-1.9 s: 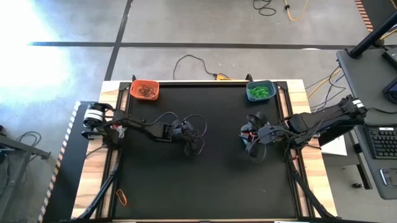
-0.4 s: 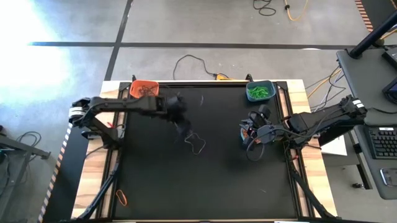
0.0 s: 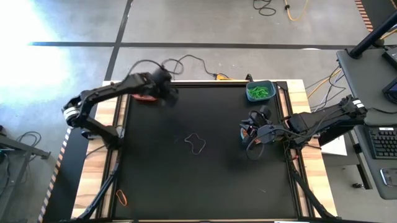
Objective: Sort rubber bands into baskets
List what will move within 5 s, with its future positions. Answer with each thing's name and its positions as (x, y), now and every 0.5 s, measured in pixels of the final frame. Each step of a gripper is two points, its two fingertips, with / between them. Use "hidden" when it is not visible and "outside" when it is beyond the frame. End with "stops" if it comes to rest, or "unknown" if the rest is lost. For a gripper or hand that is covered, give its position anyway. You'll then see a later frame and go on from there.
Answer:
left gripper: (167, 92)/(168, 94) (150, 89)/(151, 90) (147, 90)/(149, 92) (143, 87)/(152, 94) (140, 87)/(152, 97) (145, 106)/(153, 121) (173, 139)/(173, 148) (179, 143)/(177, 152) (185, 134)/(184, 138) (174, 114)/(174, 118) (164, 95)/(165, 97)
right gripper: (247, 130)/(248, 133) (242, 123)/(240, 128) (241, 122)/(239, 126) (242, 134)/(238, 141) (238, 148)/(235, 156) (222, 151)/(217, 161) (210, 151)/(206, 161) (208, 149)/(206, 159) (216, 142)/(214, 153) (227, 134)/(226, 145) (238, 126)/(237, 137)

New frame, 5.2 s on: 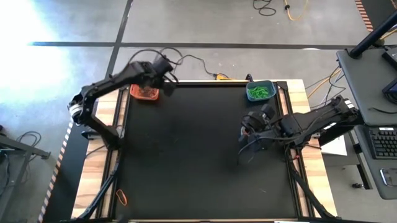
left gripper: (159, 87)/(161, 89) (154, 88)/(157, 90) (148, 89)/(153, 92) (147, 90)/(153, 95) (152, 93)/(159, 101) (153, 117)/(155, 126) (147, 171)/(137, 178) (135, 187)/(124, 193) (132, 193)/(123, 197) (128, 199)/(122, 202) (127, 201)/(125, 202)
right gripper: (242, 123)/(241, 134) (238, 120)/(238, 133) (235, 117)/(235, 132) (233, 116)/(233, 132) (233, 118)/(234, 134) (231, 121)/(234, 138) (227, 128)/(232, 142) (223, 124)/(227, 139) (223, 119)/(226, 136) (222, 117)/(225, 135) (221, 122)/(225, 138)

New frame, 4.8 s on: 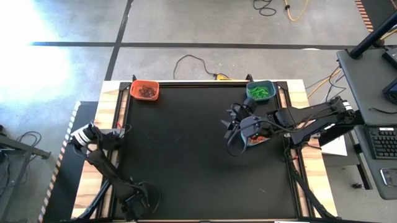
orange rubber band: hidden hidden hidden hidden (239, 131) (248, 133) (238, 137) (230, 146) (226, 149) (224, 150) (222, 151)
left gripper: (125, 201)/(123, 202) (129, 202)/(127, 203) (165, 178)/(163, 180) (207, 147)/(206, 149) (238, 130)/(237, 132) (247, 132)/(247, 134) (236, 134)/(236, 136) (229, 144)/(228, 146) (218, 137)/(218, 142) (207, 126)/(206, 136) (189, 118)/(188, 131)
right gripper: (221, 120)/(225, 137) (220, 124)/(226, 139) (222, 117)/(220, 129) (244, 124)/(241, 134) (257, 128)/(255, 138) (258, 128)/(255, 138) (255, 123)/(254, 136) (246, 136)/(245, 147) (236, 141)/(237, 151) (227, 144)/(228, 153) (221, 148)/(222, 152)

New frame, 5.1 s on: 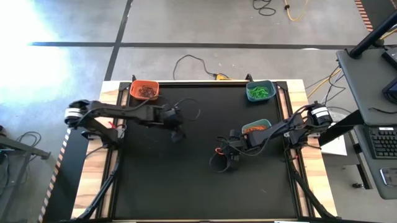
orange rubber band: (222, 151) (221, 150) hidden (248, 126) hidden hidden hidden (253, 133) stops
left gripper: (185, 118)/(184, 131) (178, 116)/(178, 130) (169, 113)/(170, 126) (157, 111)/(160, 119) (157, 116)/(159, 125) (158, 125)/(158, 134) (156, 124)/(157, 133) (154, 121)/(155, 130) (153, 124)/(153, 134) (154, 126)/(154, 138) (155, 128)/(155, 140)
right gripper: (221, 148)/(222, 152) (220, 148)/(221, 150) (228, 137)/(229, 139) (248, 126)/(249, 128) (251, 130)/(252, 131) (251, 130)/(252, 134) (250, 128)/(252, 136) (249, 126)/(252, 137) (249, 120)/(251, 133) (251, 120)/(252, 134) (253, 124)/(254, 138)

